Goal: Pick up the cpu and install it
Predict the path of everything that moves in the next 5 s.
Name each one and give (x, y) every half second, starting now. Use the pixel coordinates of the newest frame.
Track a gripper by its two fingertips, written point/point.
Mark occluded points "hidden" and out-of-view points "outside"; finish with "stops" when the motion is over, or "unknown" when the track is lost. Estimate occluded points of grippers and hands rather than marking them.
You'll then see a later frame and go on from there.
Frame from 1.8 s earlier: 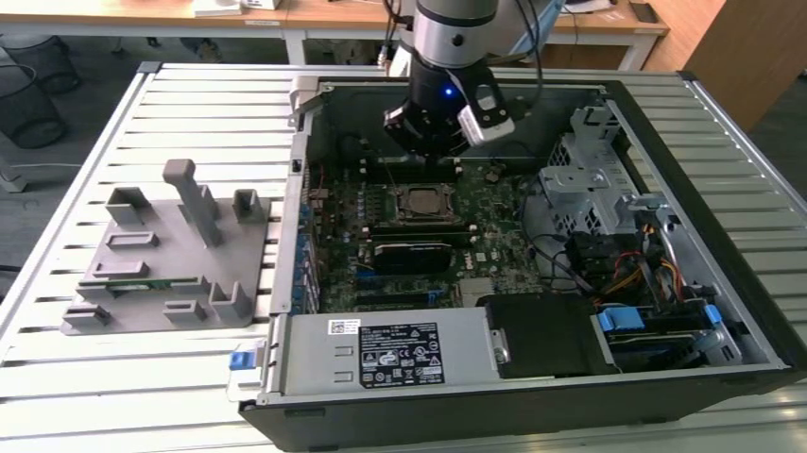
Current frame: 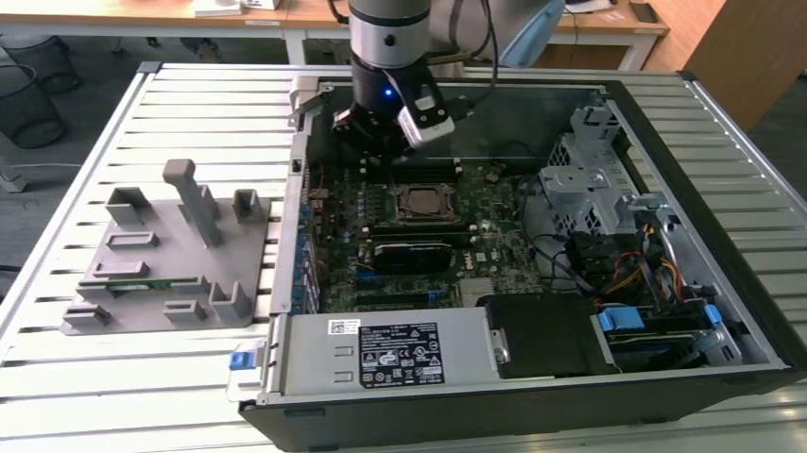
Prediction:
metal CPU socket lever: (390, 176) (390, 176) (390, 176) (390, 176) (390, 176) (390, 176) (390, 176) (391, 175) (395, 175) (401, 175) (407, 176)
gripper: (386, 179)/(385, 179) (380, 179)/(380, 179) (377, 176)/(376, 176) (375, 171)/(374, 171) (374, 168)/(373, 168) (374, 166)/(373, 166) (375, 165)/(374, 165) (378, 165)/(378, 165) (386, 165)/(385, 165) (393, 165)/(392, 165) (398, 164)/(398, 164)

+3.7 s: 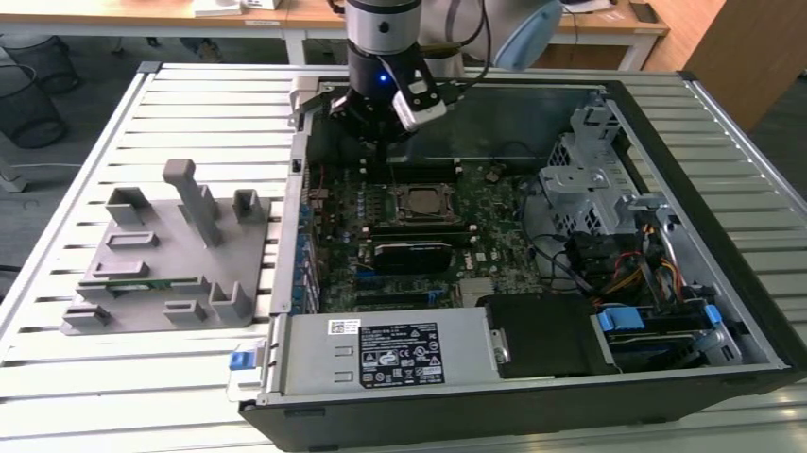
metal CPU socket lever: (391, 175) (397, 175) (403, 175) (409, 176) (415, 176) stops
gripper: (381, 165)/(381, 165) (388, 165)/(388, 165) (395, 165)/(395, 165) (398, 163)/(398, 163) (400, 163)/(399, 163) (404, 164)/(404, 164) (405, 166)/(405, 166) (407, 168)/(406, 168) (411, 169)/(410, 169) (415, 170)/(414, 170) (417, 172)/(416, 172)

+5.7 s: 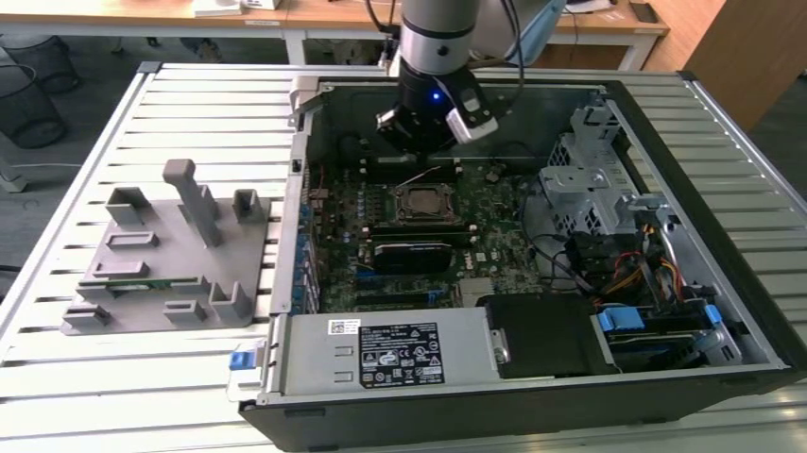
gripper: (419, 174)/(418, 174) (421, 174)/(421, 174) (422, 175)/(422, 175) (424, 175)/(423, 175) (425, 176)/(425, 176) (426, 176)/(426, 176) (428, 178)/(428, 178) (429, 179)/(429, 179) stops

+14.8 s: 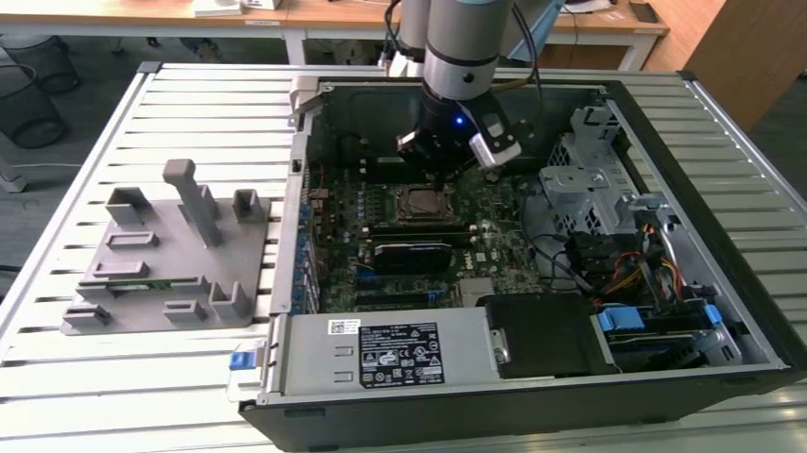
gripper: (436, 193)/(436, 193) (436, 194)/(436, 194) (436, 194)/(436, 194) (437, 189)/(437, 189) (438, 189)/(437, 189) (439, 197)/(438, 197) (439, 202)/(439, 202) (438, 204)/(438, 204) (439, 206)/(438, 206) (439, 211)/(439, 211) (436, 214)/(435, 214)

